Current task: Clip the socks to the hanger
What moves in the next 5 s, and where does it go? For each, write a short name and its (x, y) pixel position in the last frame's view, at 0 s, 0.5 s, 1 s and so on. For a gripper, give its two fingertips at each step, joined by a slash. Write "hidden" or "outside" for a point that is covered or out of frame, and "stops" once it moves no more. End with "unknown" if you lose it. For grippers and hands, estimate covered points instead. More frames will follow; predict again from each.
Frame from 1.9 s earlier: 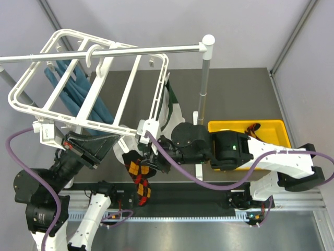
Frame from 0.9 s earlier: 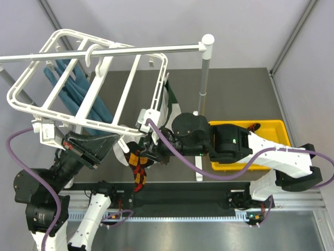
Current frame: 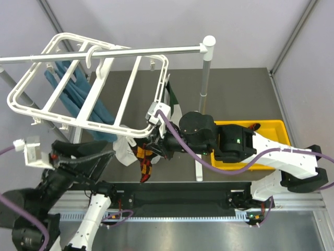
white plastic clip hanger: (92, 86) (94, 89) (96, 92) (96, 92) (94, 90) stops
black, red and orange argyle sock: (145, 156) (155, 146) (163, 136) (161, 138) (151, 147) (147, 152) (151, 150) (155, 149) (152, 151) (154, 145) (159, 139)
robot's left gripper: (106, 138)/(113, 147) (61, 159)/(73, 168) (56, 156)/(67, 162) (89, 136)/(99, 140) (87, 134)/(97, 139) (85, 140)/(87, 141) (46, 158)/(53, 161) (48, 160)/(55, 163) (45, 163)/(51, 165) (41, 167)/(47, 170) (43, 164)/(49, 166)
robot's right gripper: (145, 146)/(145, 146) (163, 126)/(163, 126) (170, 116)/(171, 115) (168, 123)/(172, 117) (160, 160)/(167, 146) (147, 177)/(155, 160) (102, 184)/(113, 156) (87, 159)/(99, 138) (83, 156)/(95, 137) (80, 142)/(91, 128) (78, 136)/(85, 127)

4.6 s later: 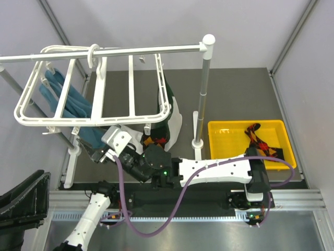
white plastic clip hanger: (93, 87) (95, 89) (95, 88) (97, 89) (92, 93) (87, 94) (86, 95) (86, 92) (90, 94) stops
black, red and orange argyle sock: (154, 143) (161, 138) (154, 150) (161, 141) (161, 139) (158, 140) (159, 142) (159, 136) (162, 139) (160, 142) (161, 138)
robot's left gripper: (40, 167)/(46, 169) (44, 163)/(50, 165) (59, 157)/(64, 159) (88, 139)/(94, 142) (91, 136)/(95, 141) (96, 137)/(99, 140) (97, 135)/(99, 138) (95, 132)/(96, 134) (93, 134)/(95, 135) (92, 135)/(94, 137) (92, 137)/(94, 138)
robot's right gripper: (79, 139)/(89, 126) (79, 135)/(84, 129) (84, 137)/(87, 134) (93, 146)/(95, 143) (98, 155)/(99, 152) (99, 157)/(99, 154) (98, 156)/(98, 153) (105, 168)/(108, 146) (143, 160)/(153, 144) (198, 144)/(212, 141) (236, 128)/(253, 138)

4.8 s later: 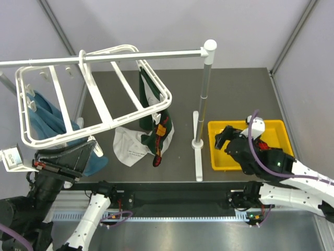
black, red and orange argyle sock: (261, 143) hidden (260, 146) (251, 144) (238, 143) (229, 146) (229, 146) (229, 146) (228, 146) (226, 145) (229, 136)
robot's right gripper: (217, 135)/(235, 139) (247, 123)/(263, 135) (248, 125)/(262, 135) (250, 134)/(251, 135) (231, 126)/(231, 126) (221, 130)/(237, 135) (242, 136)/(253, 146) (238, 142)/(247, 152) (239, 145)/(242, 149) (240, 144)/(240, 144) (235, 125)/(235, 125)

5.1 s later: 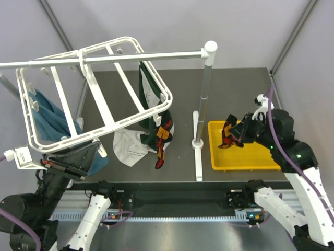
black, red and orange argyle sock: (230, 133) (225, 160) (202, 164) (151, 190) (129, 186) (119, 181) (119, 178) (120, 178) (118, 176) (115, 175) (114, 174)
robot's right gripper: (230, 129)/(230, 129) (228, 147)/(228, 147) (204, 159)/(204, 159) (150, 180)/(150, 180) (116, 173)/(116, 173) (115, 172)/(115, 172) (116, 167)/(116, 167) (116, 169)/(116, 168) (115, 167)/(115, 167) (111, 165)/(111, 165) (109, 164)/(109, 163)

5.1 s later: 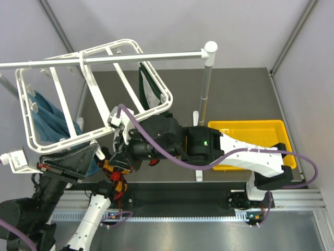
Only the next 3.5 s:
black, red and orange argyle sock: (114, 173) (113, 170) (111, 148) (115, 148) (118, 144) (120, 146) (120, 153) (122, 157)
robot's left gripper: (94, 140)/(96, 141) (90, 141)/(97, 146) (82, 157)/(94, 162) (95, 162)/(105, 163) (121, 155)/(128, 155) (142, 150)/(148, 151) (148, 147)/(149, 155) (149, 150)/(150, 158)
robot's right gripper: (109, 162)/(109, 162) (107, 160)/(108, 157) (107, 166)/(122, 146) (143, 176)/(157, 155) (178, 172)/(194, 160) (191, 164)/(206, 161) (200, 154)/(207, 152) (203, 152)/(210, 153)

